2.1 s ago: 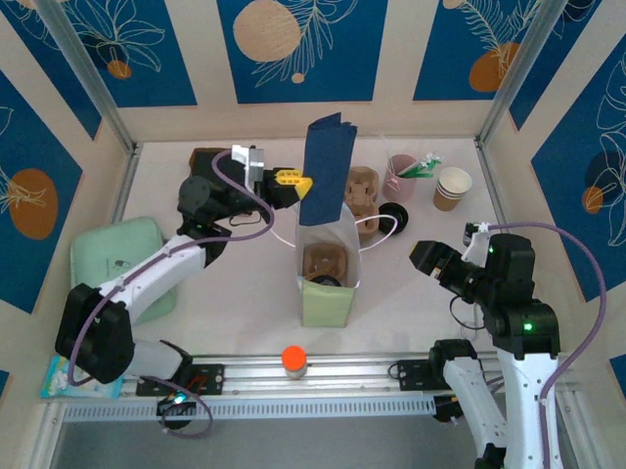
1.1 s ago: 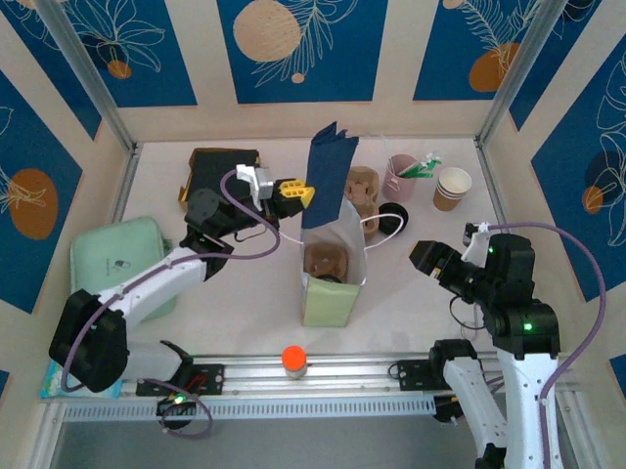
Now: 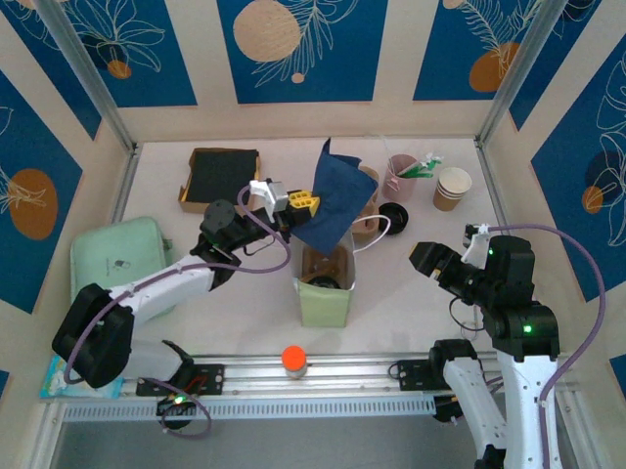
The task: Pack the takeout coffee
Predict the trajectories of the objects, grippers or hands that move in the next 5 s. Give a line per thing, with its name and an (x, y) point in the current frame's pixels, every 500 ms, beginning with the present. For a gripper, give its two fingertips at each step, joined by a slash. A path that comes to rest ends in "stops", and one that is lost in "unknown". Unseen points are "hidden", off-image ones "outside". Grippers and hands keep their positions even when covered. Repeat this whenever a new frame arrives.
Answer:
dark blue napkin: (335, 198) (341, 193) (341, 190) (333, 226) (328, 248) stops
robot's left gripper: (318, 198)/(318, 199) (322, 191)/(322, 191) (319, 189)/(323, 195) (308, 183)/(321, 202) (306, 183)/(319, 202) (289, 169)/(308, 196) (245, 190)/(269, 209) (213, 226)/(242, 236) (192, 230)/(226, 235) (184, 229)/(218, 233) (176, 246)/(208, 248)
robot's right gripper: (414, 249)/(434, 261) (414, 249)/(434, 261) (414, 249)/(434, 261) (414, 249)/(434, 261) (413, 249)/(434, 262) (406, 250)/(432, 264) (381, 285)/(411, 288) (370, 286)/(406, 284) (390, 250)/(428, 256) (407, 239)/(445, 246) (414, 256)/(450, 262)

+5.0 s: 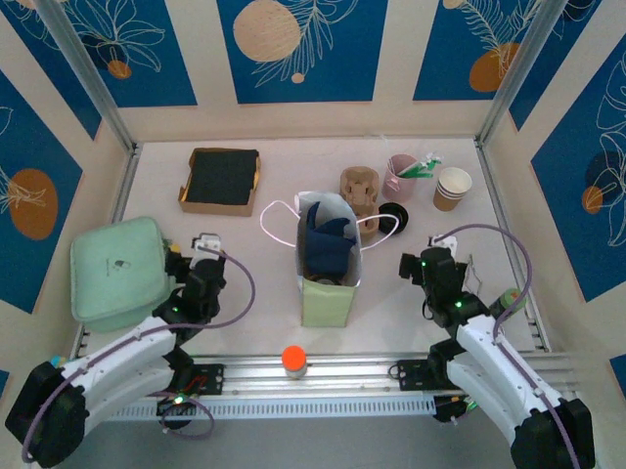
robot's left gripper: (176, 246)/(207, 248) (170, 248)/(201, 246) (165, 244)/(195, 238) (161, 241)/(192, 233) (165, 238)/(199, 231) (183, 225)/(218, 227) stops
robot's right gripper: (414, 257)/(450, 263) (423, 249)/(458, 258) (424, 234)/(459, 244) (431, 229)/(464, 242) (390, 229)/(423, 226) (400, 210)/(433, 210) (401, 215)/(434, 217) stops

